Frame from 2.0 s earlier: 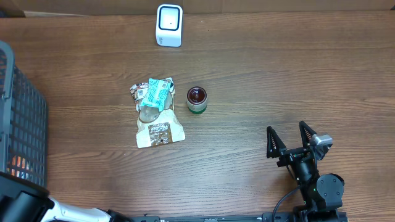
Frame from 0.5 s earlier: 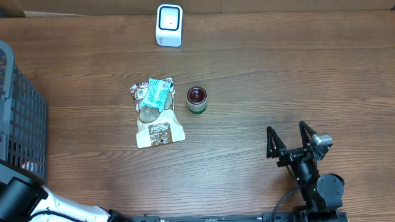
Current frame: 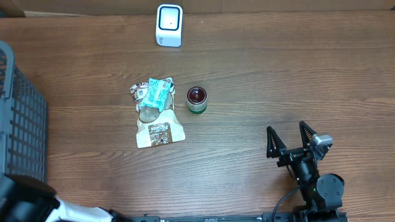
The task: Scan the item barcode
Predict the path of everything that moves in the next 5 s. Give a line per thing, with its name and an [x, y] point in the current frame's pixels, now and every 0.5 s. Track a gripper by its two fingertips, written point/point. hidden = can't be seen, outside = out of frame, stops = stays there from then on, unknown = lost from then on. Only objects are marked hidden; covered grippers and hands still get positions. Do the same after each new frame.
orange tissue pack: hidden hidden [123, 99] [126, 109] [121, 108] stops
robot's left gripper: outside [49, 60]/[52, 58] [124, 98]/[127, 97] [119, 107]/[135, 101] [88, 64]/[110, 55] [1, 74]/[25, 54] outside outside outside outside outside

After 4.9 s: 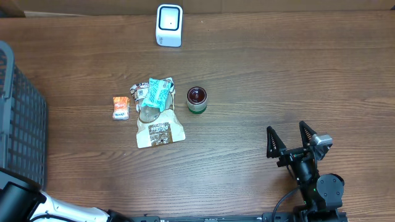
small teal tissue pack: hidden hidden hidden [26, 45] [89, 51] hidden hidden [175, 94] [183, 94] stops
robot's left gripper: outside outside outside outside [94, 61]/[95, 61] [143, 76]/[143, 76] [162, 86]/[162, 86] [160, 89]/[176, 87] [106, 69]/[127, 62] [75, 72]/[97, 66] [71, 71]/[103, 66]
robot's right gripper: [270, 128]/[299, 122] [270, 128]/[299, 122] [270, 128]/[299, 122] [270, 128]/[299, 122] [270, 128]/[299, 122] [270, 128]/[299, 122] [270, 128]/[299, 122] [270, 128]/[299, 122] [270, 128]/[299, 122] [270, 128]/[299, 122] [262, 129]/[288, 119]

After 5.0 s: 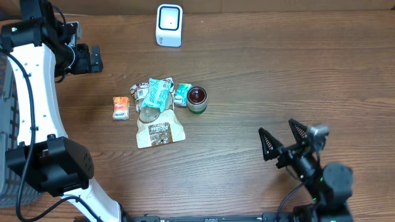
dark jar with green lid: [197, 100] [197, 100] [197, 100] [197, 100] [197, 100] [197, 100] [198, 100] [198, 98] [203, 99] [213, 101] [213, 103]
robot's right gripper: [262, 129]/[288, 119] [253, 88]/[281, 88] [200, 84]/[226, 78] [194, 82]/[219, 79] [187, 91]/[212, 90] [183, 96]/[206, 94] [191, 98]/[208, 96] [193, 95]/[209, 92] [196, 93]/[208, 89] [209, 100]/[219, 90] [208, 102]/[222, 89]

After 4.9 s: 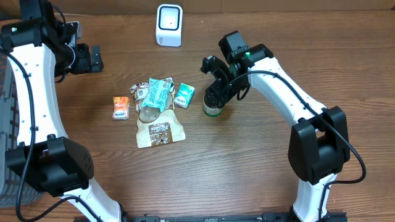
dark jar with green lid: [213, 103] [213, 103] [213, 103] [211, 102] [203, 100] [195, 97] [180, 89] [178, 82] [174, 45] [168, 14] [179, 8]
robot's right gripper: [209, 102]/[221, 89] [204, 95]/[225, 89] [204, 93]/[227, 97] [207, 97]/[225, 102] [208, 103]/[225, 107] [190, 85]/[203, 98] [174, 75]/[183, 92] [172, 80]/[187, 86] [170, 46]/[187, 43] [161, 1]/outside [172, 4]/outside

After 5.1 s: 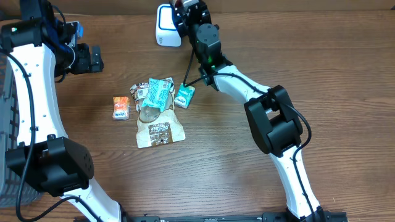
dark jar with green lid: [183, 7] [183, 12] [216, 42] [253, 74] [259, 91] [259, 94] [258, 94] [259, 94] [259, 94] hidden [259, 94]
robot's right gripper: [174, 3]/outside [174, 16]/[190, 8] [216, 36]/[235, 30] [250, 60]/[267, 60] [253, 79]/[269, 80] [252, 83]/[269, 84] [246, 83]/[272, 84] [238, 68]/[267, 70] [197, 75]/[214, 79] [187, 94]/[199, 99] [186, 98]/[193, 101]

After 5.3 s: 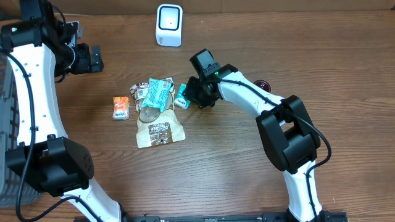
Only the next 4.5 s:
small teal tissue pack: [185, 97] [188, 98] hidden hidden [217, 91] [225, 95] [226, 96] [227, 98] [218, 97] [191, 93]
robot's right gripper: [187, 98]/[192, 100] [192, 101]/[192, 101] [213, 88]/[213, 88] [219, 93]/[219, 92] [202, 104]/[205, 103] [209, 94]/[219, 90] [217, 95]/[225, 91] [224, 94]/[225, 94] [214, 100]/[215, 100] [187, 89]/[187, 89]

